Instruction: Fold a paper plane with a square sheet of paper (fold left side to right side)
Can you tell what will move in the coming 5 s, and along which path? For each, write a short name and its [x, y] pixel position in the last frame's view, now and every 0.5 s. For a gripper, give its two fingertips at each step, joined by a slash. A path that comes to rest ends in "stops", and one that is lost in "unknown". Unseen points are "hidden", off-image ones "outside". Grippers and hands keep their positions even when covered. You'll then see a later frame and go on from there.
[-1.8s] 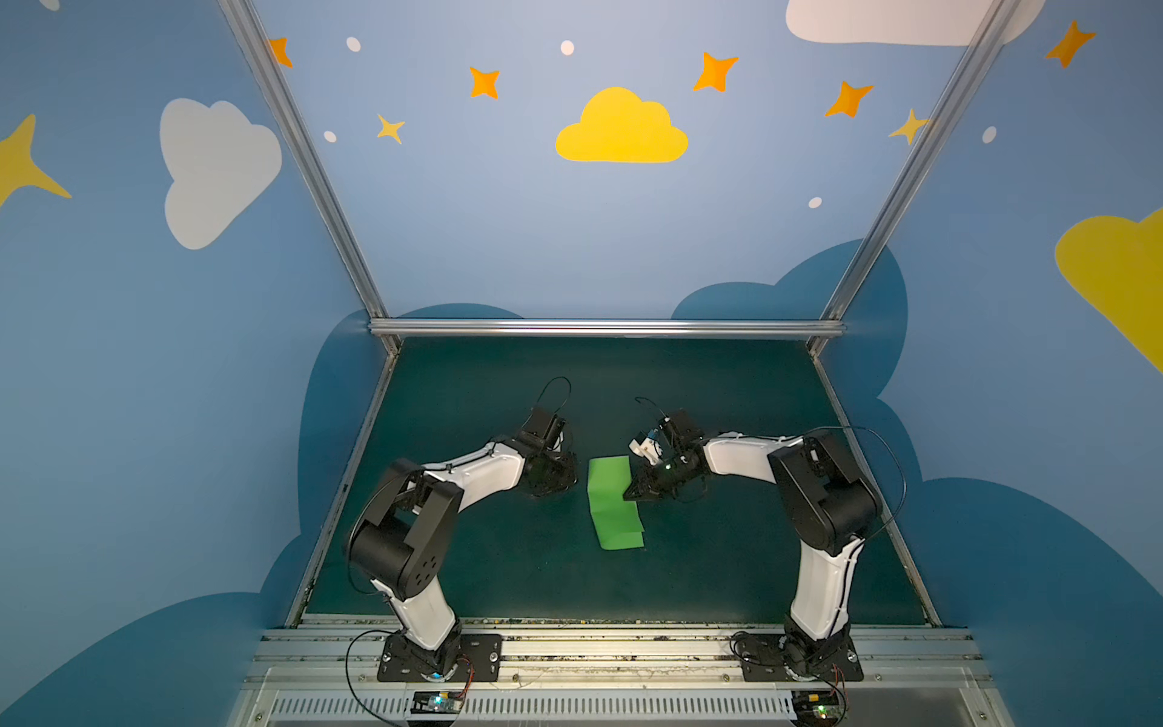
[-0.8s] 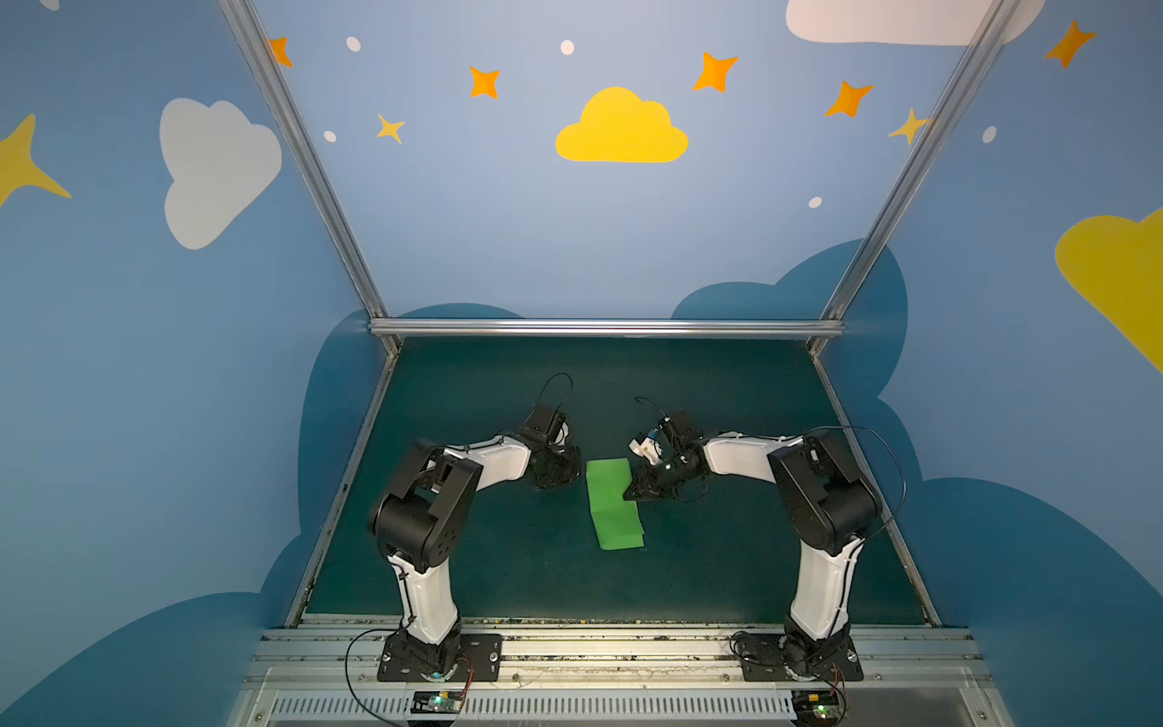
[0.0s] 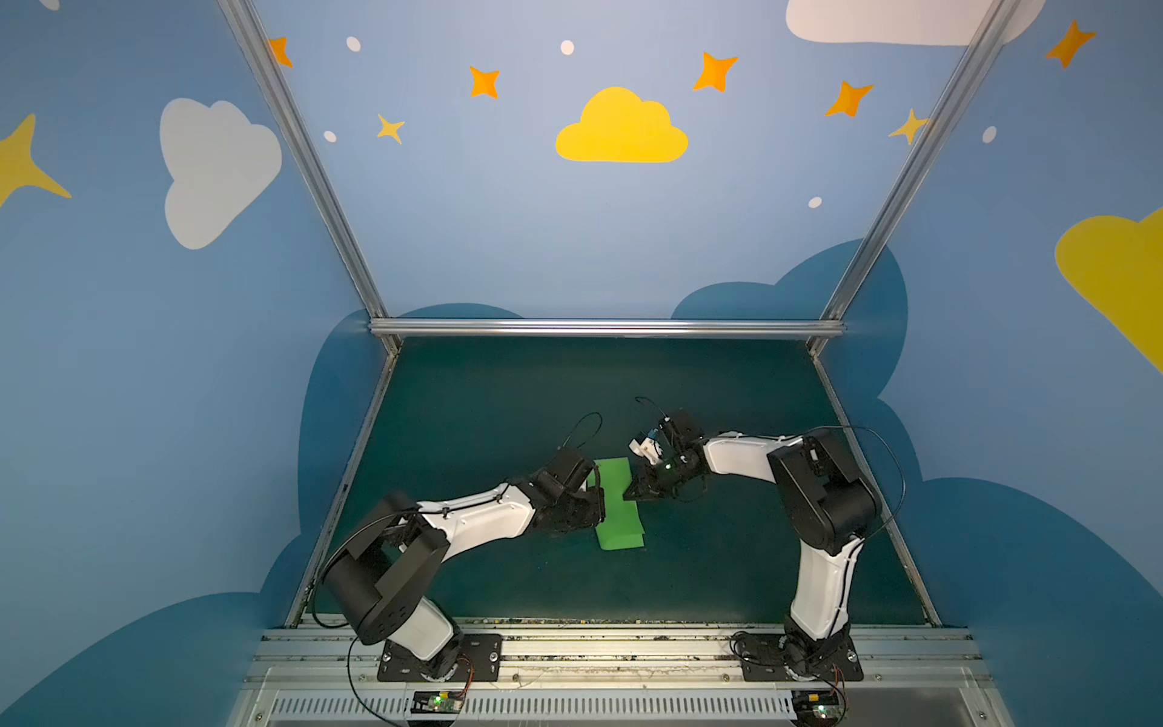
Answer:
left gripper: [600, 522]/[602, 516] [594, 535]/[596, 530] [580, 544]/[582, 539] [589, 494]/[591, 489] [591, 474]/[593, 469] stops
right gripper: [623, 494]/[625, 500] [623, 494]/[625, 500] [623, 494]/[625, 500] [623, 494]/[625, 500] [623, 494]/[625, 500] [618, 490]/[620, 496] [611, 486]/[613, 491] [605, 481]/[606, 486] [597, 488]/[599, 493] [589, 498]/[591, 503] [589, 505]/[592, 509]

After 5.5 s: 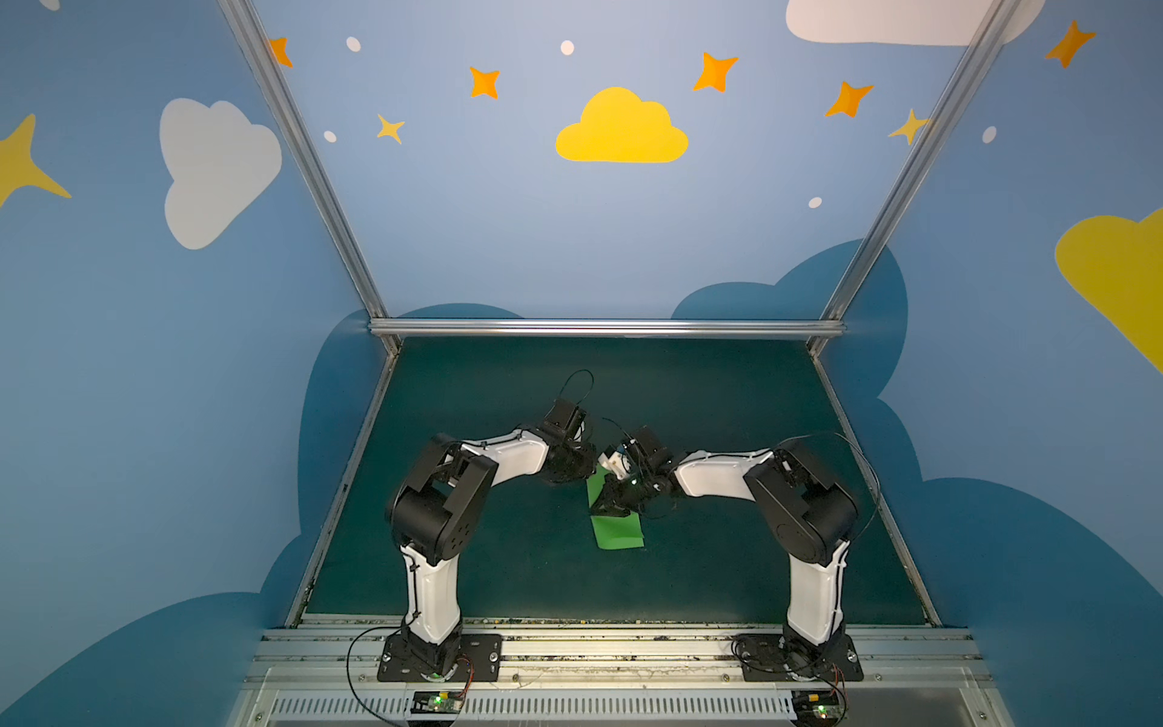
left gripper: [592, 474]/[594, 469] [592, 474]/[594, 469] [592, 474]/[594, 469] [592, 474]/[594, 469] [592, 475]/[594, 470] [592, 476]/[594, 471] [592, 481]/[594, 476] [593, 498]/[595, 492] [593, 509]/[595, 503] [590, 500]/[592, 494] [585, 482]/[587, 477]
right gripper: [589, 511]/[592, 514] [590, 524]/[592, 530] [593, 542]/[595, 548] [600, 562]/[602, 567] [606, 552]/[610, 556] [599, 532]/[602, 536] stops

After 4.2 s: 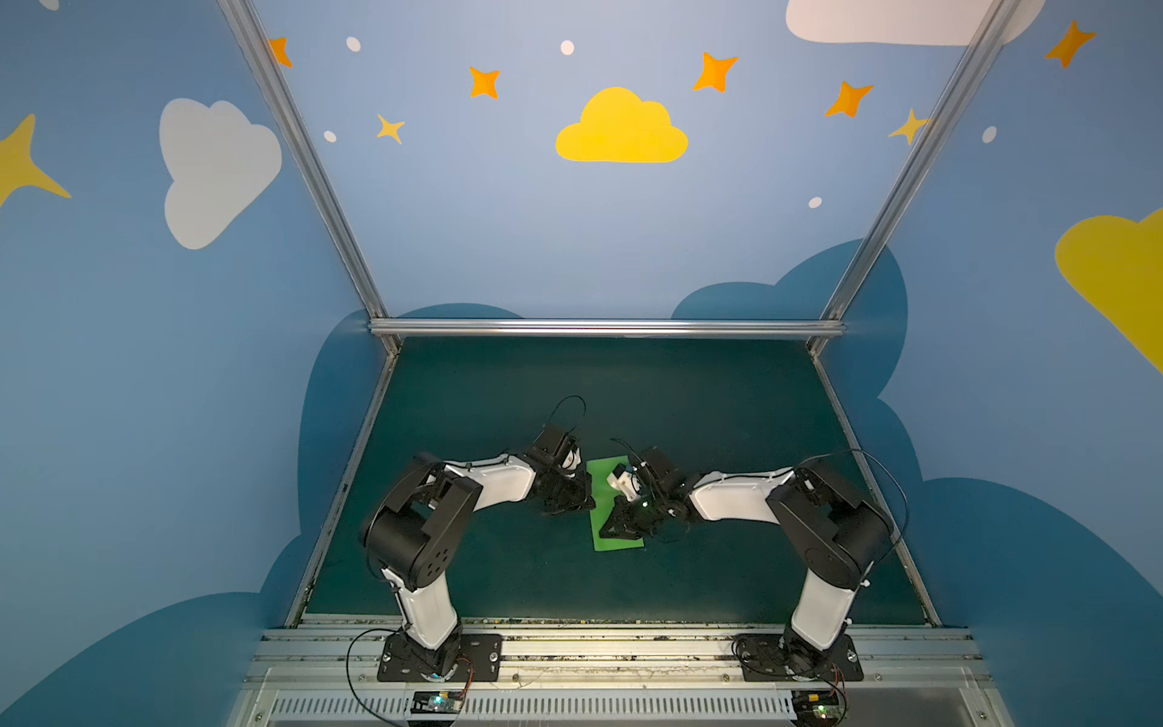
left gripper: [592, 509]/[594, 503] [588, 491]/[589, 486] [583, 474]/[584, 468] [584, 466]/[586, 460] [594, 471]/[596, 466] stops
right gripper: [598, 533]/[602, 538] [598, 533]/[602, 538] [598, 533]/[602, 538] [604, 527]/[608, 533] [619, 514]/[625, 522] [634, 523]/[643, 533] [639, 535]/[649, 546] [633, 533]/[643, 543] [631, 533]/[639, 541] [631, 532]/[635, 536] [623, 522]/[627, 527]

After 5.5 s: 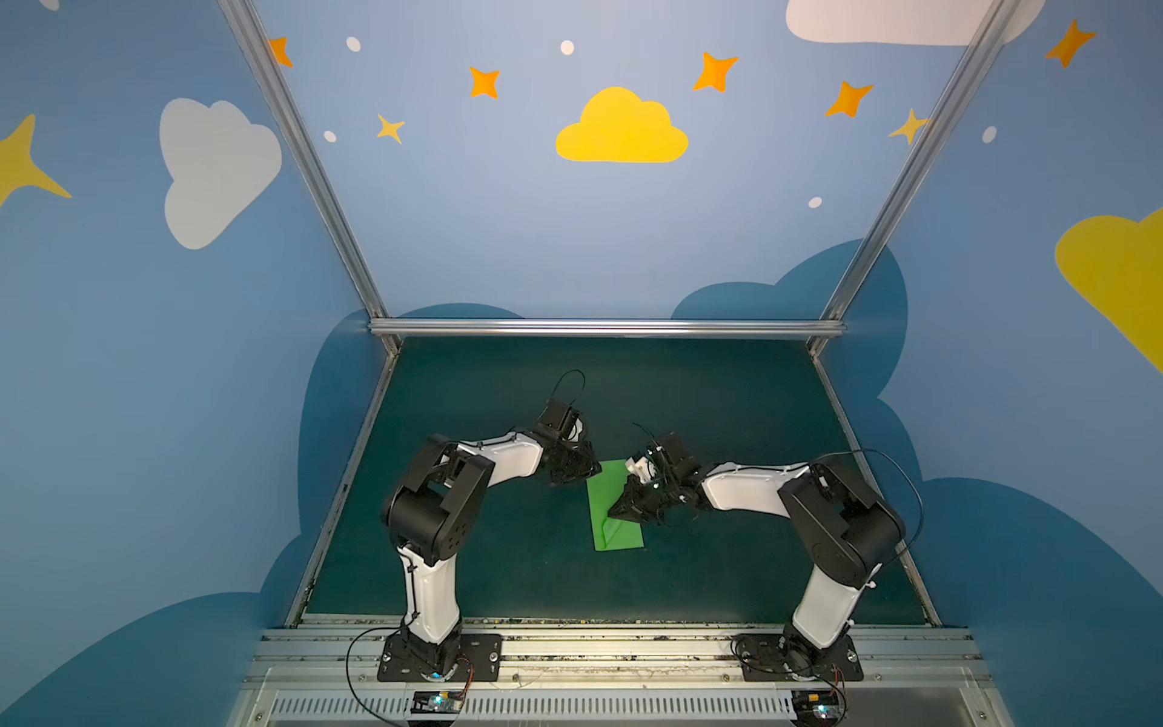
left gripper: [598, 473]/[602, 469] [598, 473]/[602, 469] [598, 473]/[602, 469] [598, 473]/[602, 469] [592, 483]/[596, 479] [600, 534]/[603, 529] stops

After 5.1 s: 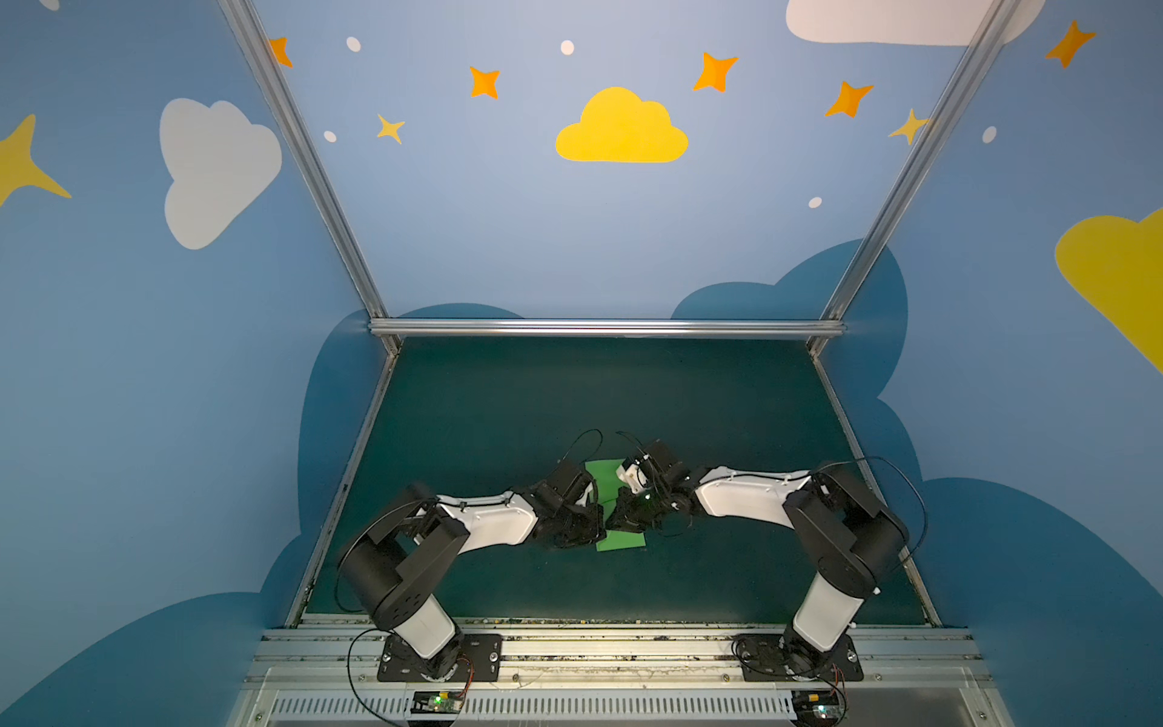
left gripper: [603, 538]/[605, 533] [603, 538]/[605, 533] [603, 538]/[605, 533] [603, 538]/[605, 533] [604, 537]/[606, 531] [609, 530]/[611, 524] [609, 532]/[611, 526] [603, 542]/[607, 536] [589, 558]/[591, 553] [607, 533]/[609, 527] [607, 538]/[611, 533]
right gripper: [605, 525]/[609, 529] [623, 512]/[626, 517] [640, 499]/[644, 504] [645, 493]/[649, 498] [611, 509]/[615, 515] stops

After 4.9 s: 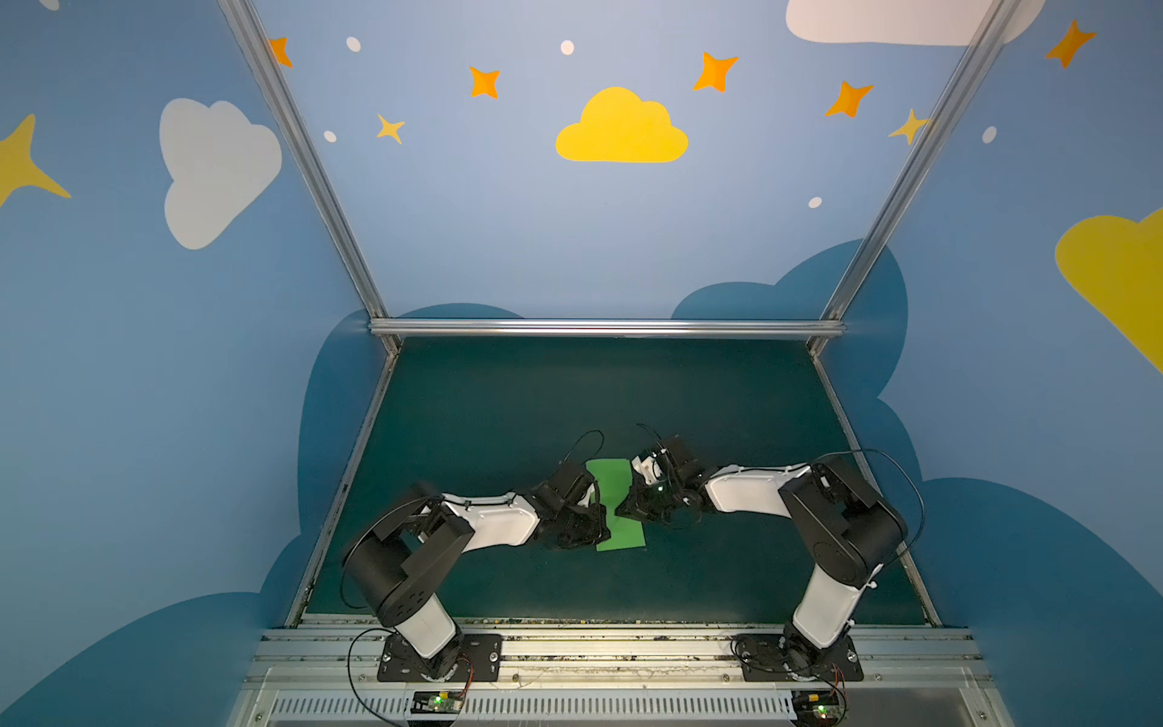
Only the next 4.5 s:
green paper sheet: [614, 505] [614, 505] [614, 504] [614, 503] [614, 503] [614, 502] [616, 500] [616, 500] [616, 501] [581, 458]
left gripper: [607, 538]/[611, 533] [609, 538]/[612, 533] [610, 535]/[613, 529] [609, 528]/[613, 522] [603, 509]/[607, 503] [605, 509]/[609, 505] [603, 509]/[607, 505] [605, 509]/[609, 505] [601, 512]/[603, 507] [579, 478]/[581, 472]
right gripper: [614, 511]/[618, 516] [629, 498]/[631, 503] [629, 501]/[631, 507] [628, 504]/[630, 509] [627, 505]/[629, 511] [625, 513]/[629, 516] [623, 511]/[627, 516] [623, 511]/[627, 516] [623, 511]/[627, 516] [641, 486]/[644, 491]

